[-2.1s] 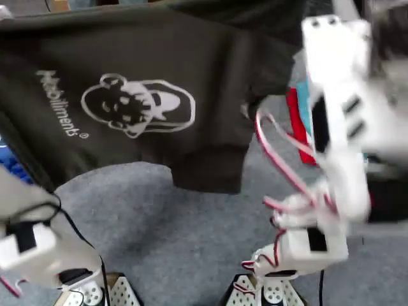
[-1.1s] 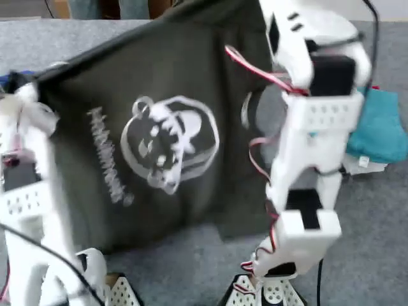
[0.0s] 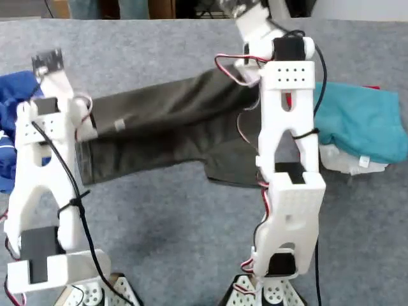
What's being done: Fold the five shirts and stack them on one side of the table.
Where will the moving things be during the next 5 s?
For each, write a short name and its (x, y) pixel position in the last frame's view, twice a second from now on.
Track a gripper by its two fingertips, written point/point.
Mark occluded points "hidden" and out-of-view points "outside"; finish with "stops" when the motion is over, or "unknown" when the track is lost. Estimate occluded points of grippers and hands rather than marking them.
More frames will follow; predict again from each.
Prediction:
left gripper: (89, 133)/(92, 132) (90, 145)/(94, 144) (91, 157)/(95, 156) (87, 164)/(98, 162) (61, 155)/(79, 149) (62, 138)/(76, 133) (81, 124)/(88, 121) stops
right gripper: (254, 86)/(258, 84) (259, 112)/(263, 110) (264, 138)/(269, 136) (267, 154)/(274, 151) (264, 140)/(277, 136) (244, 132)/(259, 128) (221, 137)/(234, 133) (222, 152)/(235, 149) (221, 174)/(234, 170) (227, 176)/(239, 172) (233, 178)/(244, 175)

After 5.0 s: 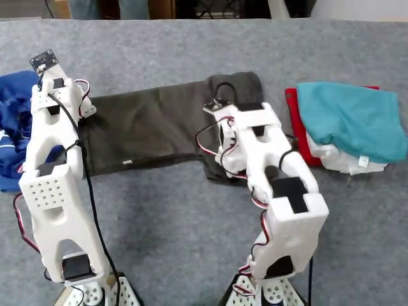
dark olive T-shirt: (178, 128) (178, 128) (178, 128) (177, 126) (176, 124) (174, 123) (171, 122) (170, 121) stops
right gripper: (233, 178)/(244, 175) (259, 164)/(271, 158) (251, 192)/(263, 180) (251, 173)/(259, 166) (251, 155)/(255, 151) (249, 132)/(253, 128) (247, 109)/(252, 106) (246, 98)/(253, 93) (251, 133)/(264, 124) (259, 121)/(268, 115) (257, 106)/(266, 100)

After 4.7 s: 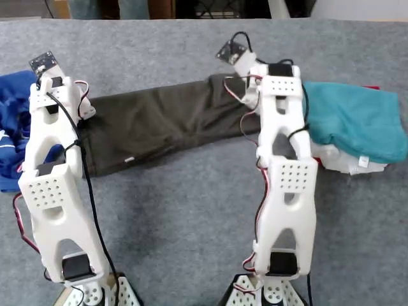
dark olive T-shirt: (168, 120) (168, 120) (168, 120) (168, 121) (168, 121) (168, 121) (169, 121) (169, 120) (175, 118) (196, 115) (209, 113)
left gripper: (80, 125)/(85, 122) (80, 125)/(85, 122) (80, 125)/(85, 122) (80, 127)/(85, 124) (57, 118)/(68, 113) (50, 120)/(65, 114) (64, 135)/(77, 131) (78, 150)/(89, 148) (91, 140)/(96, 138) (153, 125)/(157, 124) (212, 124)/(216, 125)
right gripper: (262, 116)/(269, 111) (254, 99)/(264, 92) (216, 125)/(226, 120) (204, 134)/(214, 129) (214, 130)/(223, 124) (218, 131)/(227, 125) (215, 134)/(225, 129) (212, 138)/(222, 133) (230, 131)/(241, 124) (323, 103)/(336, 99) (382, 97)/(395, 98)

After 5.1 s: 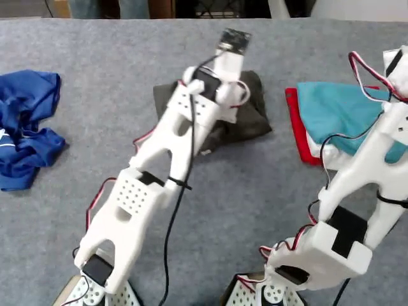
left gripper: (223, 125)/(228, 126) (238, 117)/(244, 117) (228, 113)/(247, 113) (105, 78)/(120, 69) (97, 122)/(102, 119) stops
right gripper: (393, 97)/(405, 99) (393, 97)/(405, 99) (387, 90)/(400, 91) (233, 107)/(246, 101) (205, 119)/(217, 113) (241, 97)/(251, 92) (231, 101)/(241, 95) (220, 105)/(230, 99) (216, 106)/(227, 100) (218, 106)/(227, 101) (226, 107)/(236, 102)

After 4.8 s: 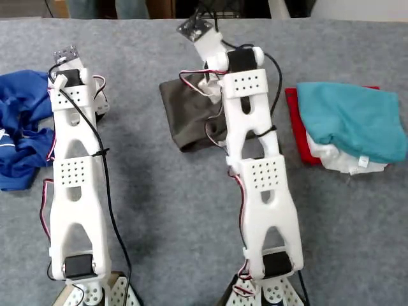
dark olive T-shirt: (214, 108) (217, 109) (221, 110) stops
left gripper: (97, 122)/(102, 119) (97, 122)/(102, 118) (97, 121)/(102, 118) (97, 121)/(102, 118) (97, 120)/(103, 116) (112, 99)/(122, 93) (167, 107)/(183, 105) (171, 109)/(185, 109) (157, 103)/(170, 101) (142, 97)/(156, 92) (127, 90)/(141, 82)
right gripper: (219, 106)/(228, 101) (238, 107)/(248, 104) (257, 108)/(268, 106) (266, 105)/(277, 104) (261, 97)/(271, 93) (274, 88)/(286, 84) (264, 117)/(283, 117) (266, 132)/(284, 133) (262, 135)/(276, 136) (255, 136)/(265, 136) (247, 136)/(254, 137)

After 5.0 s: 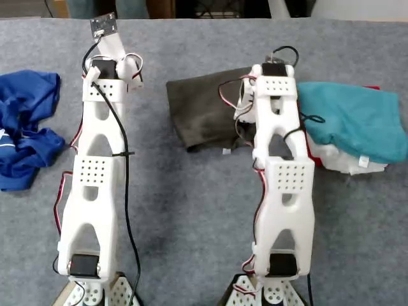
dark olive T-shirt: (221, 110) (257, 104) (293, 99) (328, 93) (332, 96) (298, 93) (212, 103) (143, 131) (137, 135) (134, 138) (134, 138)
blue shirt: (25, 129) (25, 129) (25, 129) (25, 129) (25, 129) (25, 129) (19, 138) (9, 152) (10, 150) (13, 147) (17, 147)
left gripper: (127, 90)/(141, 82) (127, 91)/(141, 83) (127, 92)/(141, 84) (127, 93)/(142, 85) (127, 93)/(142, 85) (80, 112)/(93, 105) (8, 142)/(21, 134) outside outside outside (54, 139)/(75, 130)
right gripper: (247, 136)/(254, 137) (289, 124)/(295, 125) (330, 111)/(335, 113) (372, 99)/(376, 101) (374, 106)/(379, 109) (286, 104)/(291, 104) (139, 132)/(144, 129) (63, 179)/(68, 173) (111, 149)/(121, 142) (201, 96)/(217, 91) (219, 93)/(234, 89)

